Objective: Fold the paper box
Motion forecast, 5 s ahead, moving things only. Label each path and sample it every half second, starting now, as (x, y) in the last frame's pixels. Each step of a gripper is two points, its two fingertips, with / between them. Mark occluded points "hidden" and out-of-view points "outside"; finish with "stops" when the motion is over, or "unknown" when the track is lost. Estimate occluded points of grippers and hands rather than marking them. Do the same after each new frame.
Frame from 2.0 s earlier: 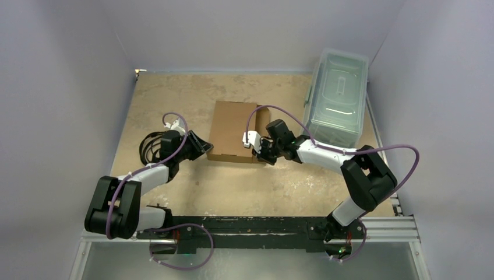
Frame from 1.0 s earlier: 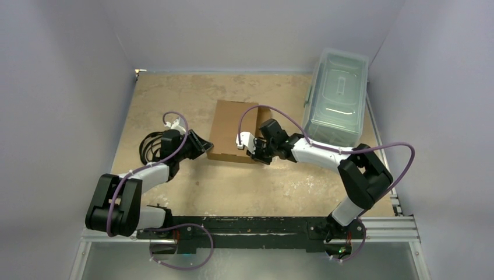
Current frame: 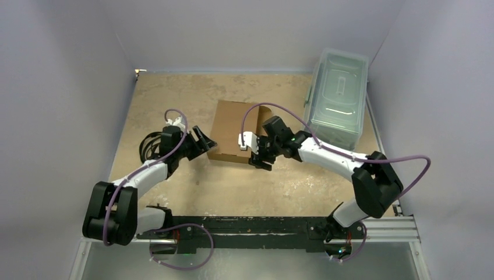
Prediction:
robot's left gripper: (205, 150)/(215, 144) (196, 131)/(209, 127) (201, 122)/(213, 118) (209, 128)/(218, 124) (212, 131)/(219, 127) (215, 129)/(219, 127) (216, 129)/(220, 127) (211, 128)/(218, 125) (200, 131)/(209, 129) (207, 144)/(213, 141) (214, 143)/(219, 142)
robot's right gripper: (257, 167)/(258, 152) (266, 137)/(266, 137) (274, 133)/(274, 133) (275, 129)/(275, 129) (272, 129)/(272, 129) (263, 130)/(263, 130) (261, 127)/(261, 127) (270, 127)/(270, 127) (272, 166)/(272, 166) (262, 165)/(262, 165) (256, 169)/(256, 169)

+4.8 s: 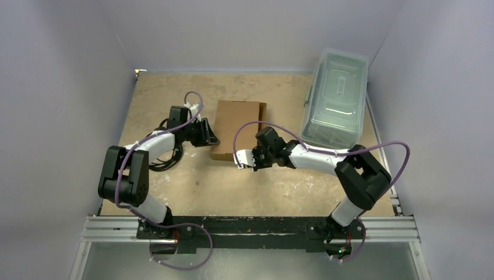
robot's left gripper: (215, 143)/(219, 142) (209, 142)/(215, 140) (213, 144)/(218, 142) (209, 142)/(217, 139) (190, 116)/(205, 111) (205, 124)/(215, 117) (216, 122)/(224, 118) (216, 126)/(226, 122) (198, 118)/(209, 114) (198, 138)/(207, 136) (210, 153)/(218, 151)
robot's right gripper: (255, 163)/(255, 163) (272, 168)/(272, 168) (259, 165)/(259, 165) (263, 164)/(263, 164) (267, 115)/(267, 115) (277, 105)/(277, 105) (261, 108)/(261, 108) (261, 112)/(261, 112) (264, 107)/(266, 105) (273, 161)/(273, 161) (259, 167)/(259, 167)

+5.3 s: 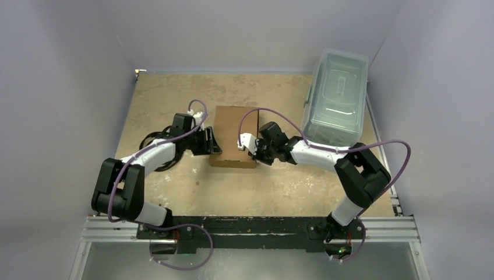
brown cardboard box: (235, 137) (233, 137) (233, 137) (233, 137) (233, 137) (233, 137) (235, 137) (238, 133) (242, 127) (244, 122) (247, 121)
robot's left gripper: (214, 153)/(221, 152) (200, 137)/(215, 134) (209, 140)/(220, 136) (212, 140)/(224, 137) (196, 139)/(210, 134) (203, 143)/(213, 137) (212, 146)/(218, 143) (220, 147)/(226, 144) (225, 142)/(232, 138) (229, 138)/(235, 134) (232, 134)/(238, 130)
robot's right gripper: (258, 159)/(258, 159) (268, 131)/(268, 131) (263, 137)/(263, 137) (260, 136)/(260, 136) (255, 130)/(266, 113) (249, 134)/(262, 130) (248, 133)/(255, 132) (254, 128)/(258, 127) (255, 116)/(258, 114) (251, 111)/(256, 108) (234, 113)/(239, 108)

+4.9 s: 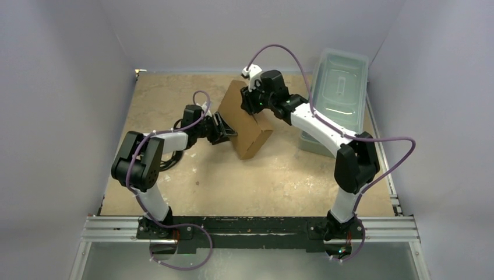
brown cardboard box: (245, 120) (251, 122) (250, 121) (249, 121) (249, 121) (245, 123) (241, 125) (237, 131) stops
robot's left gripper: (231, 137)/(237, 133) (223, 133)/(229, 128) (216, 129)/(221, 125) (221, 127)/(229, 122) (235, 120)/(245, 113) (241, 117)/(247, 112) (233, 119)/(234, 118) (206, 146)/(211, 142) (211, 144)/(222, 138) (208, 145)/(222, 138) (206, 149)/(220, 142)
robot's right gripper: (240, 108)/(246, 104) (226, 137)/(230, 131) (269, 94)/(271, 92) (267, 110)/(268, 110) (265, 115)/(265, 115) (265, 116)/(266, 116) (265, 120)/(266, 120) (268, 125)/(270, 122) (291, 140)/(297, 125) (298, 139)/(305, 125) (298, 140)/(304, 125)

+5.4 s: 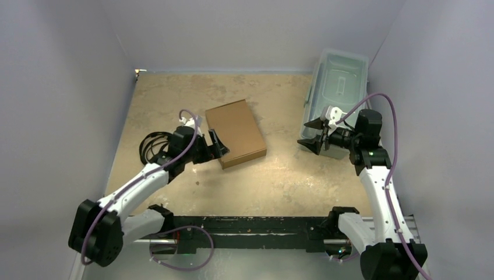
brown cardboard box: (236, 134) (236, 134) (236, 134) (236, 134) (236, 134) (236, 134) (236, 134) (236, 134) (240, 130) (256, 115) (256, 114)
clear plastic lidded bin: (335, 104) (335, 104) (335, 104) (335, 104) (336, 104) (339, 105) (342, 105) (345, 104) stops
robot's left gripper: (211, 154)/(227, 149) (206, 159)/(211, 157) (208, 161)/(211, 160) (208, 159)/(215, 157) (208, 160)/(215, 158) (208, 159)/(215, 157) (209, 159)/(218, 156) (211, 162)/(219, 157) (217, 156)/(223, 152) (240, 122)/(244, 119) (185, 107)/(200, 102)
robot's right gripper: (298, 140)/(304, 126) (298, 141)/(304, 126) (301, 132)/(309, 118) (293, 106)/(306, 93) (308, 104)/(326, 96) (314, 104)/(330, 98) (325, 104)/(337, 99) (316, 111)/(337, 96) (300, 139)/(313, 119) (299, 140)/(312, 119) (308, 132)/(324, 112)

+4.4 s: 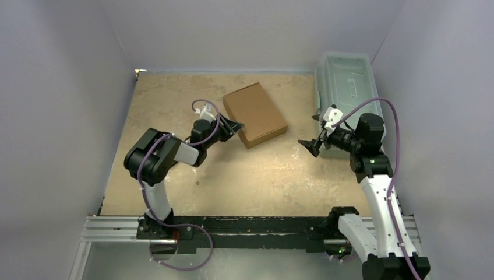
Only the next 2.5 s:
robot's left gripper: (239, 128)/(243, 125) (194, 112)/(205, 107) (178, 115)/(196, 114) (179, 124)/(197, 122) (173, 123)/(193, 122) (172, 125)/(193, 124)
robot's right gripper: (299, 140)/(312, 118) (305, 137)/(320, 116) (315, 132)/(336, 112) (323, 126)/(348, 114) (325, 128)/(351, 117) (330, 124)/(357, 116)

